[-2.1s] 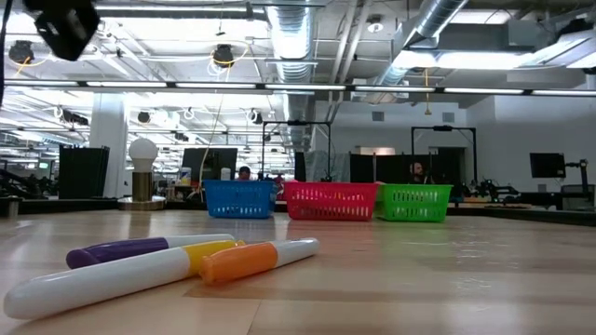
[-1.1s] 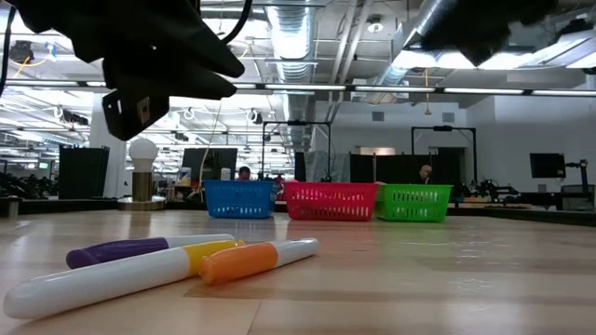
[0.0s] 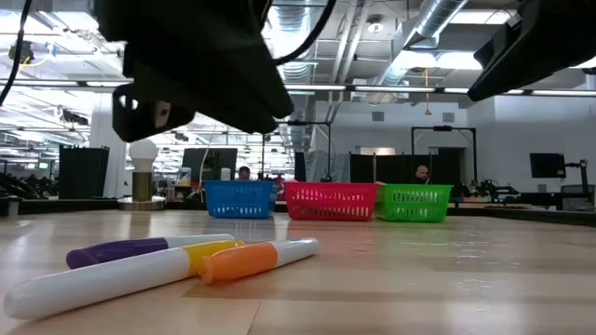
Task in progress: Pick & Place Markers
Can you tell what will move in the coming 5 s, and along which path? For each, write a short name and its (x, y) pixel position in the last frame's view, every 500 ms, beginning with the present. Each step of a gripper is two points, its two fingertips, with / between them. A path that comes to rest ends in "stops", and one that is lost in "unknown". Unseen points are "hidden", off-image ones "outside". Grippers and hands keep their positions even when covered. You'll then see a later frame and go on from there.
purple-capped marker: (151, 249) (151, 249) (151, 249) (151, 249) (151, 249) (138, 248) (140, 248) (222, 74) hidden hidden (226, 74)
robot's left gripper: (267, 129)/(276, 113) (216, 148)/(220, 137) (206, 194)/(213, 186) (211, 192)/(219, 182) (199, 236)/(207, 231) (196, 259)/(205, 256) (209, 250)/(212, 248) (259, 84)/(262, 80) outside outside (237, 57)/(240, 56)
robot's right gripper: (477, 95)/(472, 98) (476, 92)/(471, 95) (479, 92)/(474, 95) (479, 92)/(474, 95) (479, 92)/(474, 95) (478, 91)/(474, 95) (478, 91)/(473, 95) (440, 80)/(438, 83) (406, 68)/(407, 73) (388, 58)/(391, 64) (370, 98)/(373, 101)

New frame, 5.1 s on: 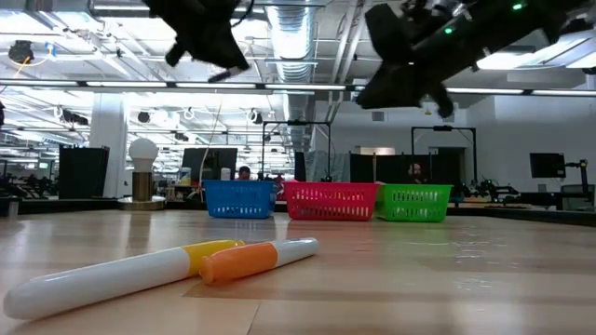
purple-capped marker: (226, 74) (238, 125) (250, 164) hidden hidden hidden hidden hidden hidden hidden hidden
robot's left gripper: (243, 68)/(246, 67) (249, 119)/(252, 117) (256, 156)/(261, 154) (265, 143)/(273, 137) (260, 7)/outside outside outside outside outside (118, 12)/outside (220, 15)/outside
robot's right gripper: (359, 102)/(362, 105) (325, 105)/(328, 107) (327, 112)/(329, 114) (327, 113)/(329, 114) (316, 83)/(317, 85) (305, 23)/(306, 30) outside outside outside outside (497, 28)/(482, 42)

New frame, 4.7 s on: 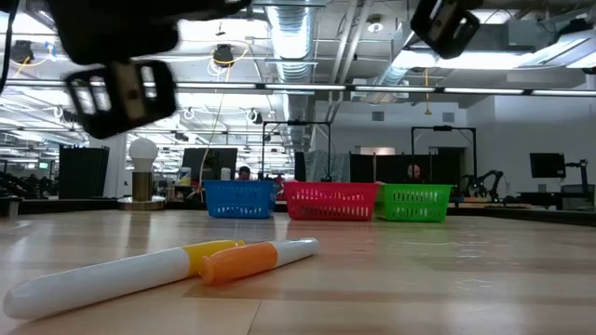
orange-capped marker: (259, 259) (259, 259) (259, 259) (259, 259) (259, 259) (259, 259) (258, 258) (255, 258) (250, 257) (293, 259) (370, 67)
yellow-capped marker: (123, 277) (123, 277) (123, 277) (123, 277) (123, 277) (123, 277) (126, 278) (131, 280) (151, 282) (159, 267) (170, 265)
robot's left gripper: outside (150, 106)/(133, 50) (15, 84)/outside outside outside outside outside outside outside outside outside
robot's right gripper: outside (469, 32)/(457, 44) (411, 1)/(404, 14) outside/(321, 6) (343, 71)/(330, 85) (299, 91)/(290, 100) (301, 192)/(279, 195) (302, 226)/(282, 221) (342, 307)/(319, 296) (380, 281)/(373, 280) (413, 95)/(406, 99)

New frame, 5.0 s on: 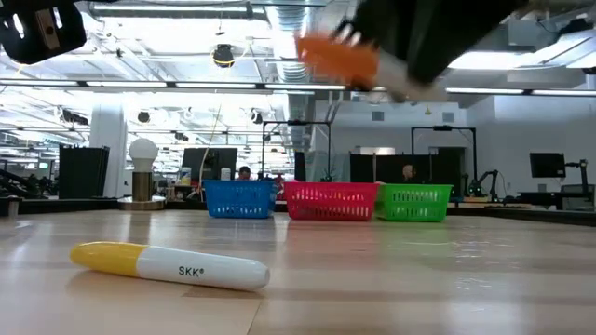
robot's right gripper: (413, 95)/(406, 99) outside outside outside outside outside outside outside outside outside (305, 51)/(315, 72)

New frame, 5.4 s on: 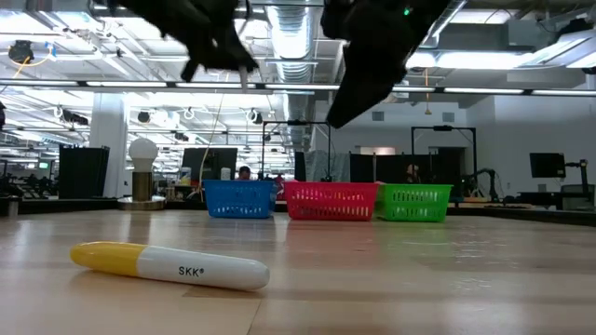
orange-capped marker: (242, 71) (249, 142) hidden hidden hidden hidden hidden hidden hidden hidden hidden
yellow-capped marker: (170, 265) (170, 265) (170, 265) (170, 265) (170, 265) (170, 265) (237, 255) hidden hidden hidden hidden
robot's left gripper: (255, 68)/(257, 66) (257, 156)/(260, 154) (257, 168)/(268, 158) (263, 59)/(266, 43) outside outside outside outside outside outside outside
robot's right gripper: (331, 122)/(335, 126) (326, 139)/(332, 142) (321, 131)/(327, 136) (294, 81)/(300, 95) (212, 5)/(234, 46) (131, 199)/(189, 207) (199, 292)/(232, 278) (193, 254)/(205, 254) outside/(81, 9) outside outside

